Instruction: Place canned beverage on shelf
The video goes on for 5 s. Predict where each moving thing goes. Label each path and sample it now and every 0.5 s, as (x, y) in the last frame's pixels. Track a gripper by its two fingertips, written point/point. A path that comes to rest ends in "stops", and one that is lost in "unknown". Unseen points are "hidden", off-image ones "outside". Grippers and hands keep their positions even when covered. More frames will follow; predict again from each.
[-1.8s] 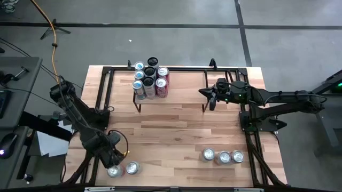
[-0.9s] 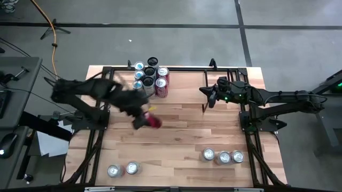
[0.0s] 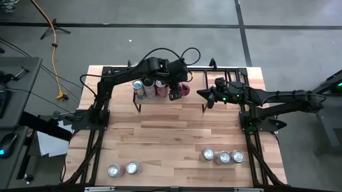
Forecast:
red soda can: (182, 89) (180, 89) (180, 89) (181, 82) (182, 80) (181, 79) (179, 79) (178, 79) (188, 81) (195, 82) (189, 83)
robot's left gripper: (177, 81)/(179, 89) (177, 81)/(177, 89) (177, 81)/(177, 89) (176, 74)/(177, 82) (175, 72)/(176, 80) (176, 73)/(177, 82) (177, 73)/(178, 82) (177, 72)/(178, 83) (166, 68)/(169, 79) (165, 63)/(167, 73) (151, 58)/(151, 67)
robot's right gripper: (197, 91)/(197, 91) (188, 86)/(188, 86) (186, 88)/(186, 88) (196, 81)/(197, 79) (191, 90)/(194, 74) (181, 89)/(183, 73) (178, 88)/(180, 74) (179, 87)/(180, 75) (201, 82)/(204, 72) (189, 85)/(194, 78) (181, 83)/(189, 78)

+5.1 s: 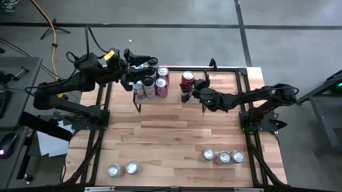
robot's right gripper: (181, 83)/(189, 78) (179, 85)/(190, 79) (185, 86)/(195, 78) (194, 93)/(200, 82) (195, 85)/(196, 74) (191, 89)/(189, 78) (188, 91)/(188, 81) (183, 84)/(189, 76) (182, 82)/(190, 76) stops

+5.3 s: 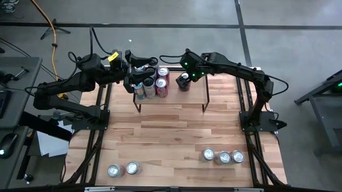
robot's right gripper: (180, 83)/(190, 77) (186, 81)/(193, 71) (189, 79)/(190, 66) (188, 84)/(185, 71) (188, 86)/(184, 74) (185, 82)/(187, 73) (184, 78)/(193, 72) (183, 79)/(192, 74) (183, 80)/(191, 73) (181, 80)/(192, 72) (182, 76)/(189, 63)

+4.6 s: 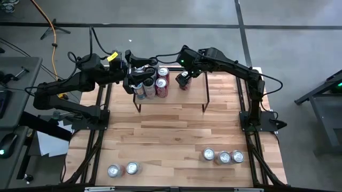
robot's left gripper: (152, 61)/(152, 71) (152, 61)/(152, 71) (152, 61)/(152, 71) (152, 61)/(152, 70) (152, 61)/(152, 70) (143, 55)/(144, 66) stops
robot's right gripper: (181, 80)/(192, 71) (182, 76)/(188, 63) (185, 81)/(186, 67) (188, 83)/(185, 70) (186, 84)/(183, 71) (182, 80)/(187, 71) (179, 79)/(187, 73) (177, 77)/(185, 71) (179, 78)/(188, 70) (180, 73)/(189, 64) (183, 73)/(191, 61)

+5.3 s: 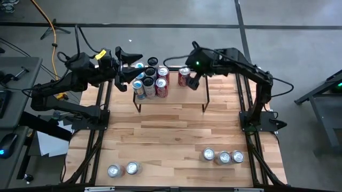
red soda can: (184, 77) (184, 76) (184, 76) (184, 76) (183, 76) (183, 75) (181, 74) (180, 73) (179, 73) (176, 71) (175, 70)
robot's left gripper: (143, 55)/(144, 66) (144, 59)/(146, 69) (145, 61)/(148, 70) (136, 86)/(136, 86) (128, 90)/(128, 90) (129, 85)/(129, 85) (133, 82)/(133, 82) (137, 81)/(137, 81) (137, 77)/(137, 77) (135, 75)/(135, 75) (135, 74)/(135, 74)
robot's right gripper: (186, 78)/(194, 64) (198, 89)/(207, 76) (191, 100)/(197, 92) (191, 88)/(192, 88) (186, 87)/(186, 87) (187, 82)/(187, 82) (184, 78)/(184, 78) (184, 79)/(184, 79) (186, 75)/(186, 75) (181, 74)/(181, 74) (181, 72)/(181, 72)

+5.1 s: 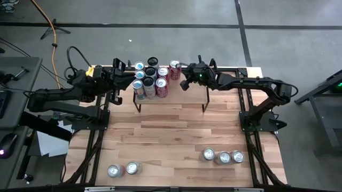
red soda can: (175, 70) (173, 70) (169, 69) (167, 68) (167, 69) (166, 69) stops
robot's left gripper: (135, 74)/(135, 74) (135, 74)/(135, 74) (132, 73)/(132, 73) (131, 74)/(131, 74) (130, 74)/(130, 74) (131, 73)/(131, 73) (131, 73)/(131, 73) (129, 71)/(129, 71) (123, 76)/(123, 76) (132, 89)/(132, 89) (142, 96)/(142, 96)
robot's right gripper: (182, 71)/(182, 71) (180, 66)/(180, 66) (174, 66)/(174, 66) (177, 59)/(177, 59) (175, 56)/(175, 56) (170, 61)/(170, 61) (167, 62)/(167, 62) (170, 59)/(170, 59) (186, 60)/(186, 60) (189, 89)/(189, 89) (191, 103)/(191, 102)

